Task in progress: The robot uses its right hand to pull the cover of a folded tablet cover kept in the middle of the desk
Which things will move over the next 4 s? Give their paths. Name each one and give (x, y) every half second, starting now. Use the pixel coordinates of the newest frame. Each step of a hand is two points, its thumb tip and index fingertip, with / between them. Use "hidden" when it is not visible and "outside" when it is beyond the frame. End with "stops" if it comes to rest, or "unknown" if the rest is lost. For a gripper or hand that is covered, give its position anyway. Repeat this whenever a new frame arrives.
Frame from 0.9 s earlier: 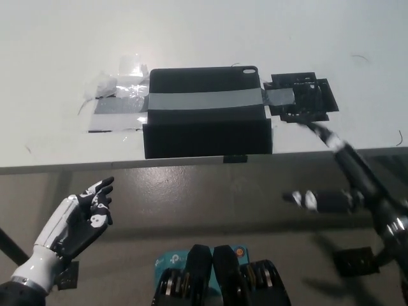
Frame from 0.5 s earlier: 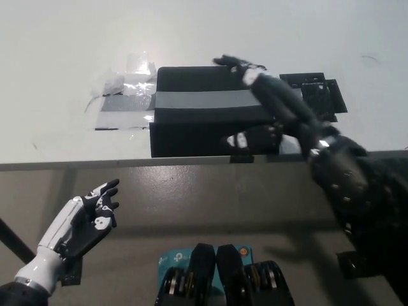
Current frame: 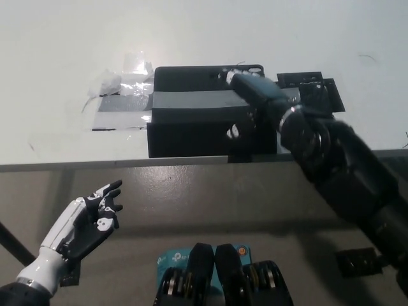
black folding tablet cover: (210, 112) (210, 112) (210, 112) (210, 112) (210, 112) (212, 124) (211, 129) stops
left robot hand: (109, 196)/(122, 182) (113, 198)/(126, 183) (117, 197)/(130, 182) (125, 200)/(138, 185) (126, 199)/(138, 183) (126, 197)/(138, 180) (126, 193)/(139, 176) (126, 196)/(139, 178) (126, 200)/(139, 183)
right robot hand: (224, 138)/(211, 76) (222, 140)/(198, 81) (241, 153)/(211, 99) (259, 166)/(234, 114) (228, 170)/(206, 117) (239, 192)/(221, 145) (235, 209)/(224, 156) (260, 205)/(254, 136) (305, 227)/(318, 165)

